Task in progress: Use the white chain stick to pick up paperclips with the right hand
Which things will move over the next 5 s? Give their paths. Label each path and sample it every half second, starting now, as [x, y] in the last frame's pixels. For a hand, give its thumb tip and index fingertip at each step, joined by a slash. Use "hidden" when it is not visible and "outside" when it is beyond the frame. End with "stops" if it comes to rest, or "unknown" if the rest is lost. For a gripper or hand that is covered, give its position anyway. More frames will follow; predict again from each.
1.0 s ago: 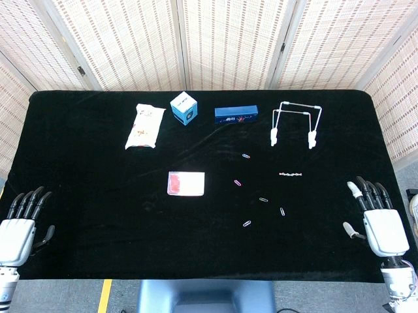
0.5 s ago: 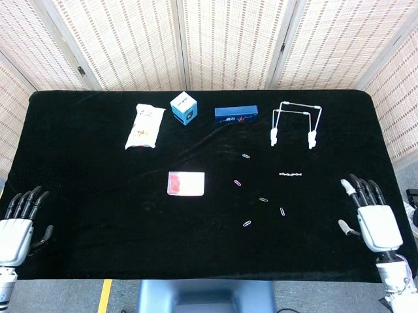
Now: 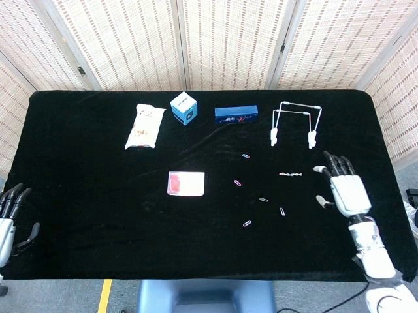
white chain stick: [291, 174] [291, 174] [291, 174] [291, 174] [291, 174] [291, 174] [291, 174] [293, 172] [292, 170] [289, 168] [285, 165]
left robot hand: [37, 224]/[31, 189] [35, 223]/[27, 188] [34, 223]/[26, 188] [33, 223]/[25, 187] [31, 222]/[24, 186] stops
right robot hand: [318, 197]/[315, 169] [295, 183]/[291, 170] [293, 181]/[290, 169] [289, 179]/[286, 168] [284, 177]/[282, 170] [283, 176]/[282, 171] [284, 176]/[283, 171] [285, 174]/[284, 170] [285, 172]/[284, 168] [281, 170]/[279, 165] [277, 167]/[276, 162]

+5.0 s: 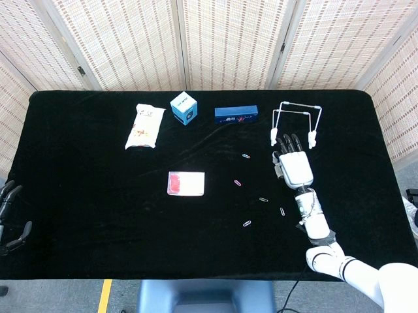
white chain stick: [285, 165] [274, 165] [266, 158] [257, 154] [248, 154] [246, 166] [250, 181] [264, 179] [297, 185] [317, 195] [318, 200]
blue paperclip: [246, 156] [246, 156] [246, 156] [245, 155] [238, 155] [233, 166] [236, 181] [250, 178] [283, 182] [302, 192] [306, 196]
pink paperclip: [238, 183] [238, 183] [238, 183] [238, 183] [238, 183] [238, 182] [238, 182] [252, 179] [285, 183] [304, 193] [307, 197]
left robot hand: [30, 222]/[21, 186] [30, 222]/[22, 186] [29, 221]/[20, 185] [18, 219]/[7, 184] [14, 219]/[1, 183] [15, 220]/[2, 184] [17, 219]/[5, 183] [20, 219]/[9, 183] [29, 220]/[20, 184] [33, 221]/[25, 185] [31, 220]/[23, 185]
right robot hand: [277, 167]/[276, 162] [265, 167]/[263, 162] [257, 159]/[256, 155] [249, 155]/[248, 151] [240, 156]/[239, 152] [238, 168]/[237, 163] [242, 183]/[240, 179] [258, 182]/[256, 177] [292, 188]/[290, 183] [310, 199]/[309, 194] [312, 200]/[311, 184]

